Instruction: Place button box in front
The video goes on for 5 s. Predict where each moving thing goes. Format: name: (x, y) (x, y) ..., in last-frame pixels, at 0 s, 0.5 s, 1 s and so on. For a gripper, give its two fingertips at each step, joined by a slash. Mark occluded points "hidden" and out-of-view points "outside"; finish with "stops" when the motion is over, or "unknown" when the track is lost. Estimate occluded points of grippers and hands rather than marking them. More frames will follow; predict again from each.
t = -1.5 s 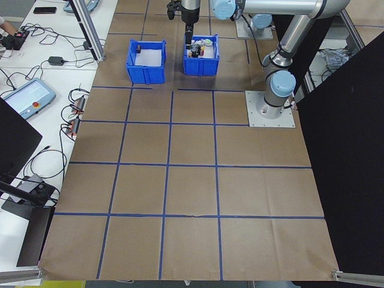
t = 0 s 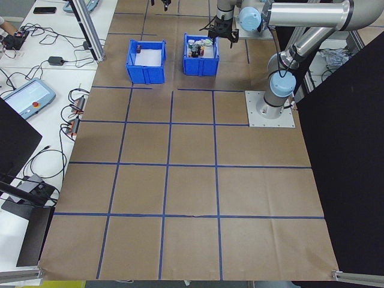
blue bin full of buttons: (201, 55) (201, 55) (201, 55) (201, 55) (201, 55) (201, 55) (202, 55) (203, 55) (199, 55) (191, 57) (176, 65)
nearly empty blue bin with white liner: (146, 62) (146, 62) (146, 62) (146, 62) (146, 62) (146, 61) (140, 49) (135, 37) (137, 22) (145, 8) (159, 4)
left gripper: (152, 5)/(166, 11) (154, 25)/(170, 28) (154, 39)/(170, 41) (154, 51)/(170, 53) (155, 59)/(171, 60) (155, 57)/(167, 59) (152, 44)/(160, 45) (148, 31)/(154, 32) outside outside outside
right gripper: (213, 44)/(231, 48) (212, 42)/(229, 45) (210, 43)/(227, 45) (211, 45)/(227, 47) (213, 48)/(228, 49) (212, 49)/(227, 49) (214, 49)/(224, 49) (216, 49)/(221, 49) (214, 49)/(217, 49) (207, 51)/(210, 52) (192, 60)/(196, 61)

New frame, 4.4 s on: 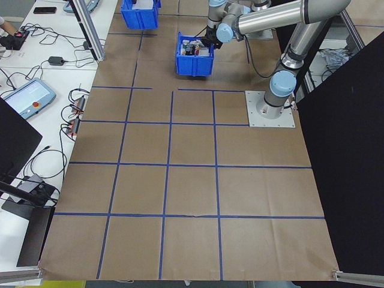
blue bin full of buttons: (195, 55) (180, 63) (165, 71) (156, 64) (148, 56) (141, 49) (143, 51) (146, 53) stops
nearly empty blue bin with white liner: (140, 10) (155, 5) (170, 1) (173, 0) (176, 0) (179, 0) (179, 0) (179, 0) (183, 1) (187, 1) (192, 10)
right gripper: (211, 49)/(214, 49) (196, 57)/(200, 58) (182, 66)/(186, 67) (173, 59)/(176, 60) (164, 51)/(167, 52) (155, 44)/(159, 45) (157, 45)/(161, 46) (160, 47)/(164, 47) (159, 44)/(168, 47) (158, 42)/(171, 47) (165, 41)/(174, 48)

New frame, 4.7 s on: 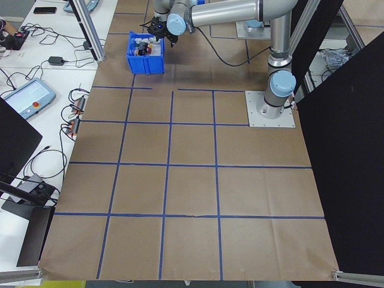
nearly empty blue bin with white liner: (188, 1) (193, 14) (196, 26) (198, 34) (199, 41) (200, 46) (201, 48) stops
left gripper: outside outside (210, 18)/(213, 19) (211, 27)/(215, 27) (212, 34)/(216, 35) (213, 39)/(218, 40) (212, 40)/(219, 42) (209, 37)/(220, 40) (206, 32)/(219, 36) (196, 13)/(209, 18) outside
right gripper: (157, 41)/(172, 47) (168, 40)/(175, 49) (178, 40)/(179, 51) (185, 38)/(184, 49) (191, 37)/(188, 48) (191, 38)/(189, 49) (191, 39)/(189, 49) (190, 39)/(189, 50) (190, 39)/(189, 50) (192, 40)/(192, 51) (193, 39)/(193, 50)

